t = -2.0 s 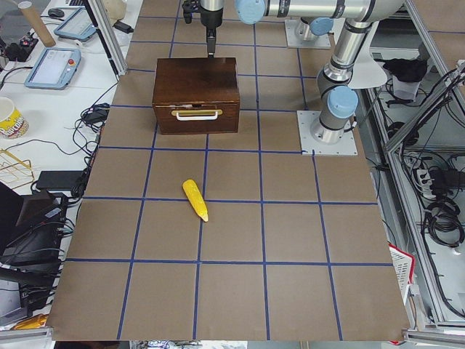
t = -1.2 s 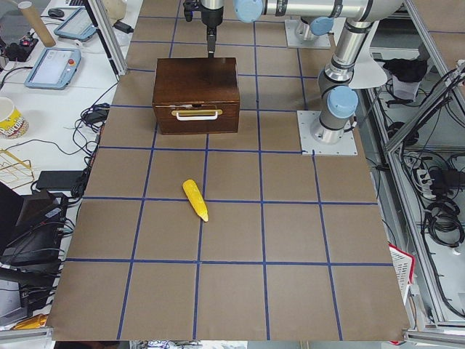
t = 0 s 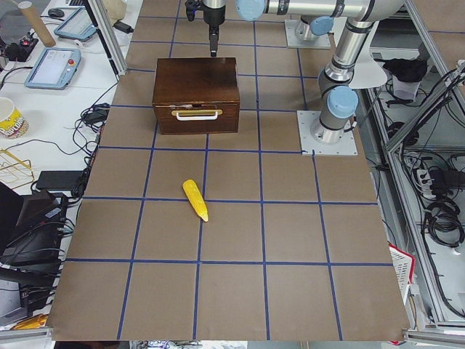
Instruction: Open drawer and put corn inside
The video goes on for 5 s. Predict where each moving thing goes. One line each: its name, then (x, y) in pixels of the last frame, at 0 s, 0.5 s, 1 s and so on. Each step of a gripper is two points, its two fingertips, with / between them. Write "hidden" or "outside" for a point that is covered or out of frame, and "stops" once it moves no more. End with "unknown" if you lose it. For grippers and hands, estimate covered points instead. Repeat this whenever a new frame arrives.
robot's left gripper: (214, 57)/(214, 42) (214, 57)/(214, 42) (214, 57)/(214, 42) (214, 58)/(213, 43) (214, 58)/(213, 43) (214, 58)/(214, 43) (213, 59)/(213, 44) (212, 80)/(210, 64) (212, 104)/(209, 86) (212, 122)/(210, 102) (210, 128)/(208, 108)

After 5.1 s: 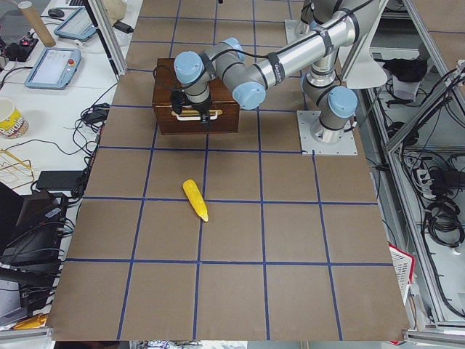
robot's left gripper: (209, 128)/(207, 108) (204, 131)/(203, 111) (202, 133)/(201, 113) (201, 134)/(200, 114) (201, 135)/(200, 115) (201, 136)/(200, 117) (200, 137)/(199, 118) (201, 138)/(200, 119) (202, 144)/(200, 124) (203, 150)/(201, 130) (203, 154)/(201, 134)

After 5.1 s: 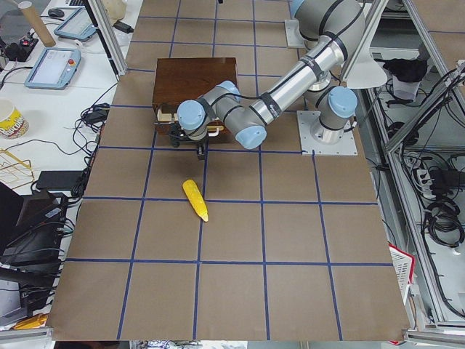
robot's left gripper: (203, 154)/(201, 134) (204, 157)/(201, 137) (204, 159)/(201, 138) (204, 162)/(201, 141) (202, 167)/(200, 146) (197, 183)/(200, 163) (189, 194)/(200, 176) (189, 198)/(203, 181) (193, 207)/(208, 191) (192, 208)/(208, 194) (194, 207)/(206, 196)

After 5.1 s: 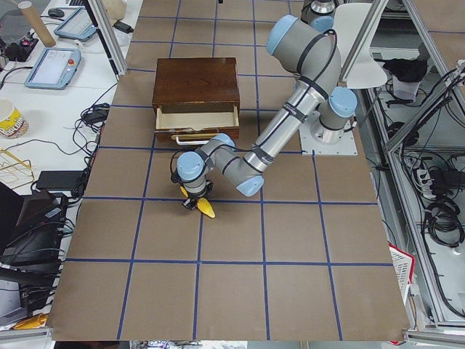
yellow corn cob: (197, 200) (195, 198) (194, 194) (192, 178) (190, 148) (190, 124) (192, 111) (195, 112) (199, 115) (204, 126) (204, 126)
robot's left gripper: (195, 207)/(206, 197) (197, 205)/(203, 200) (193, 200)/(198, 195) (192, 184)/(198, 179) (192, 153)/(196, 148) (193, 129)/(195, 123) (196, 116)/(196, 111) (202, 116)/(202, 111) (204, 121)/(203, 113) (203, 121)/(202, 103) (205, 100)/(204, 84)

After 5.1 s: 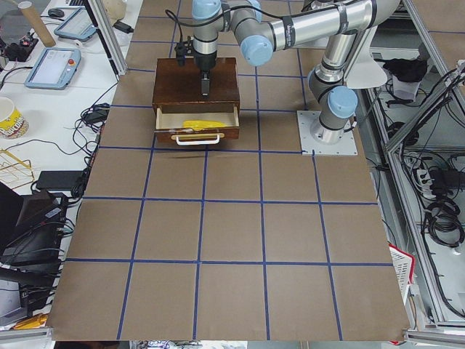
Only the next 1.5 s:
robot's left gripper: (205, 96)/(205, 80) (212, 66)/(213, 52) (219, 57)/(219, 42) (217, 54)/(217, 39)

